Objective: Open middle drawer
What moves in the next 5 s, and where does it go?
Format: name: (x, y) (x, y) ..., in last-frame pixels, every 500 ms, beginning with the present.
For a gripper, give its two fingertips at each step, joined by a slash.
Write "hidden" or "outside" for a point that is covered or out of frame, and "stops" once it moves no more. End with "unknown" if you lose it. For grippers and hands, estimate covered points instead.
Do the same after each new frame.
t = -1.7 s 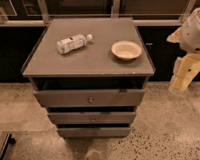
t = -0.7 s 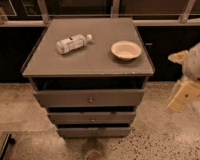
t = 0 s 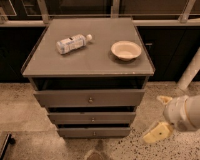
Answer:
robot gripper: (157, 98)/(143, 141) (149, 114)/(134, 147) (141, 125)/(133, 142) (135, 130)/(135, 135) (135, 131)/(135, 134) (130, 137)/(129, 140) (127, 136)/(127, 138) (127, 133)/(126, 135) (126, 131)/(125, 133) (124, 128)/(123, 130) (123, 124)/(123, 126)

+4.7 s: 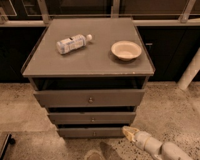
robot gripper: (124, 127)/(123, 129) (123, 122)/(122, 125) (123, 118)/(122, 120) (122, 113)/(121, 115) (123, 108)/(122, 110) (122, 106)/(121, 108) (122, 105)/(122, 108) (120, 105)/(119, 107) (118, 105)/(117, 108) (116, 106)/(115, 109) (114, 108)/(114, 110)

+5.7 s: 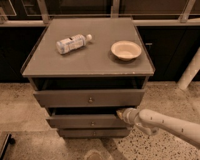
gray drawer with round knob: (92, 119) (92, 119) (92, 120) (92, 122) (91, 123) (91, 125) (91, 127) (91, 127) (91, 127) (91, 129) (91, 131)
robot gripper: (117, 110)/(117, 112) (116, 110)/(115, 112) (115, 112)/(114, 114) (115, 115)/(115, 117) (116, 118)/(116, 120) (118, 121)/(118, 124) (118, 124)/(118, 126) (118, 124)/(118, 126) (118, 125)/(118, 127) (117, 128)/(117, 130) (117, 131)/(117, 133)

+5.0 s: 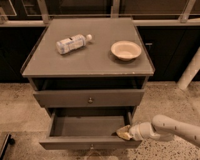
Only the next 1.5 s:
robot gripper: (117, 131)/(117, 133) (122, 130)/(122, 132) (126, 128)/(126, 130) (127, 128)/(127, 131)

